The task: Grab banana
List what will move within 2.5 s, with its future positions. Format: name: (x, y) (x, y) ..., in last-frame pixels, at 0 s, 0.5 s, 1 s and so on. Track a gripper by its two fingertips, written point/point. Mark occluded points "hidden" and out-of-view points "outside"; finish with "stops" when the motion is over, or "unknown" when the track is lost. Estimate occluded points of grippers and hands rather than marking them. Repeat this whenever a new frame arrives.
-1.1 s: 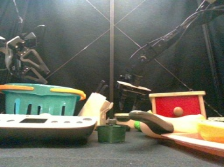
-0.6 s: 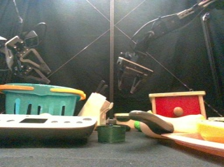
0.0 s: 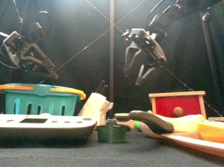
robot's right gripper: (127, 68)/(138, 79) (155, 60)/(160, 78) (168, 80)/(170, 94) (174, 95)/(176, 102) (176, 102)/(178, 108) (177, 104)/(179, 110)

